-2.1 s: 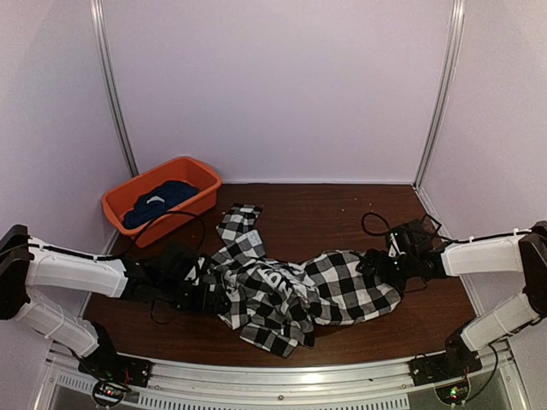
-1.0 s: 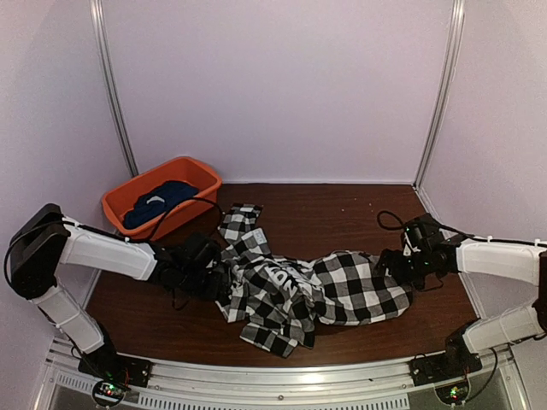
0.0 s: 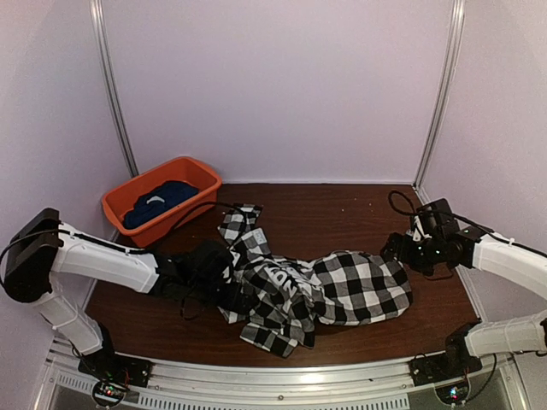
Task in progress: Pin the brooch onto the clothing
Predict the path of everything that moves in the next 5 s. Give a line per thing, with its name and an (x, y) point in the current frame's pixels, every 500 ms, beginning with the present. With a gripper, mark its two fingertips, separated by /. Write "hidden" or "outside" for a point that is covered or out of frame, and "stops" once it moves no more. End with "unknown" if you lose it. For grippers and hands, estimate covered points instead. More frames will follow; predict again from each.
black and white plaid shirt: (300, 290) (300, 290) (300, 290) (300, 290) (295, 288) (289, 289) (288, 290) (286, 290) stops
left gripper: (256, 307)/(256, 294) (266, 310)/(266, 295) (272, 309)/(272, 297) (277, 308)/(276, 299) (262, 306)/(261, 301) (244, 303)/(243, 299) (242, 303)/(241, 299) (238, 304)/(237, 300) stops
right gripper: (386, 261)/(380, 253) (373, 269)/(367, 261) (364, 278)/(359, 270) (362, 284)/(357, 277) (357, 281)/(353, 276) (356, 280)/(352, 275) (360, 283)/(357, 278) (360, 282)/(357, 277) (359, 280)/(355, 274) (356, 284)/(350, 276) (344, 295)/(338, 286)

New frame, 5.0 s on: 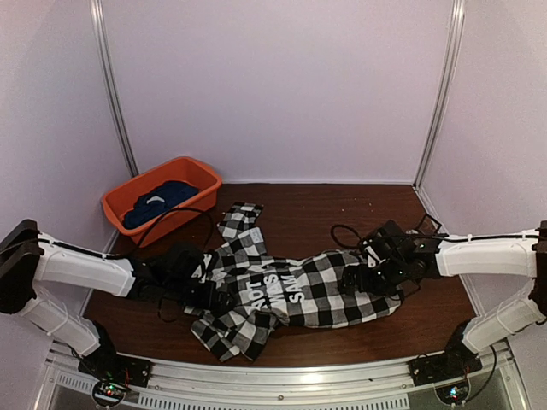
black and white plaid shirt: (283, 290) (279, 290) (274, 290) (273, 290) (274, 289) (273, 288) (271, 287) stops
left gripper: (235, 305)/(234, 301) (230, 301)/(232, 293) (225, 297)/(230, 286) (225, 324)/(236, 314) (226, 334)/(234, 327) (217, 329)/(222, 324) (200, 316)/(205, 311) (192, 291)/(196, 281) (180, 236)/(182, 225) (167, 175)/(168, 162) (188, 185)/(191, 173)
right gripper: (344, 295)/(338, 286) (343, 292)/(338, 284) (342, 289)/(338, 282) (342, 290)/(339, 284) (346, 292)/(343, 286) (349, 290)/(346, 284) (349, 290)/(346, 284) (345, 290)/(341, 283) (347, 285)/(342, 276) (352, 278)/(344, 267) (369, 262)/(363, 250)

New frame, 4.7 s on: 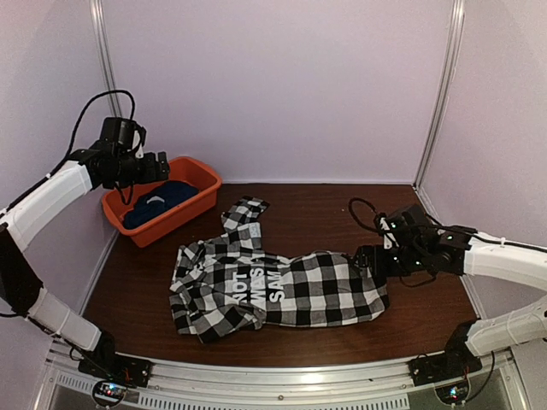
left gripper: (168, 175)/(168, 163) (207, 194)/(212, 183) (222, 214)/(228, 204) stops
right gripper: (360, 273)/(352, 261) (378, 251)/(374, 241) (391, 231)/(386, 224) (400, 227)/(391, 219) (405, 227)/(394, 219) (410, 234)/(398, 225) (411, 231)/(398, 222) (408, 231)/(393, 223) stops

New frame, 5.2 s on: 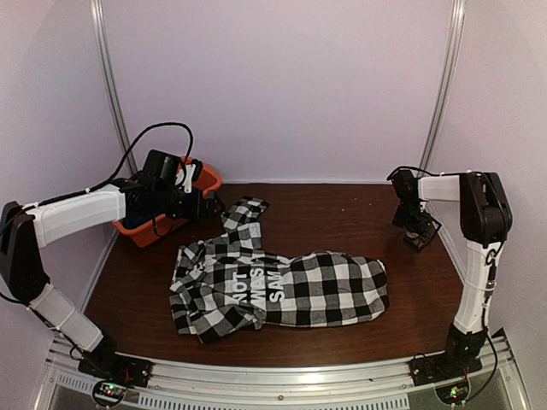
round white brooch: (412, 233) (412, 233) (411, 233) (410, 231) (410, 216) (377, 225) (349, 246) (351, 252) (342, 259) (338, 266) (338, 266)
left gripper: (220, 214)/(226, 204) (220, 214)/(226, 204) (220, 214)/(226, 204) (220, 215)/(226, 205) (228, 222)/(232, 207) (251, 239)/(245, 201) (298, 300)/(313, 252) (323, 317)/(334, 258) (339, 324)/(346, 276) (352, 316)/(344, 272) (355, 310)/(343, 270)
right gripper: (410, 234)/(392, 224) (410, 236)/(394, 227) (410, 236)/(400, 230) (408, 233)/(402, 229) (409, 218)/(403, 213) (377, 228)/(369, 219) (347, 252)/(338, 242) (350, 257)/(340, 248) (343, 261)/(335, 255) (339, 267)/(332, 261) (340, 268)/(332, 261)

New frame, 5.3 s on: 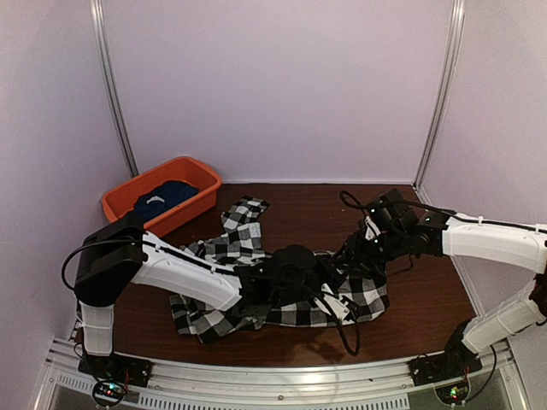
round white brooch: (338, 266) (338, 266) hidden hidden (317, 246) (316, 254) (311, 257) (309, 257) stops
left gripper: (356, 306)/(343, 269) (350, 286)/(341, 267) (349, 270)/(344, 265) (340, 254)/(338, 248) (317, 248)/(317, 243) (308, 253)/(308, 248) (303, 256)/(304, 251) (301, 255)/(302, 251) (300, 253)/(301, 250) (299, 252)/(300, 248) (288, 238)/(285, 224)
right gripper: (340, 268)/(332, 261) (344, 271)/(332, 259) (354, 254)/(335, 244) (382, 246)/(361, 220) (353, 251)/(356, 228) (324, 258)/(334, 234) (314, 258)/(322, 236) (308, 259)/(314, 240) (306, 260)/(312, 246) (306, 261)/(310, 253) (308, 260)/(310, 256)

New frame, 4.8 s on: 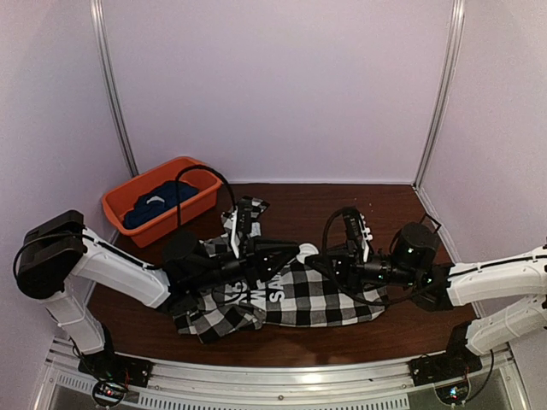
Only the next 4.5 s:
round white brooch: (307, 254) (313, 251) (316, 271) (316, 277) (313, 280) (312, 278) (310, 278) (311, 276) (309, 272) (307, 269)
left gripper: (299, 252)/(300, 248) (271, 216)/(260, 187) (304, 263)/(304, 231) (305, 276)/(309, 262) (306, 278)/(309, 265) (307, 277)/(309, 269) (308, 276)/(309, 272) (308, 273)/(310, 269) (305, 269)/(307, 265) (303, 266)/(304, 262)
right gripper: (305, 261)/(308, 256) (312, 259)/(314, 255) (316, 278)/(318, 274) (317, 284)/(319, 280) (314, 287)/(317, 282) (312, 284)/(315, 280) (311, 284)/(314, 280) (312, 282)/(317, 275) (319, 283)/(326, 264) (324, 285)/(332, 255)

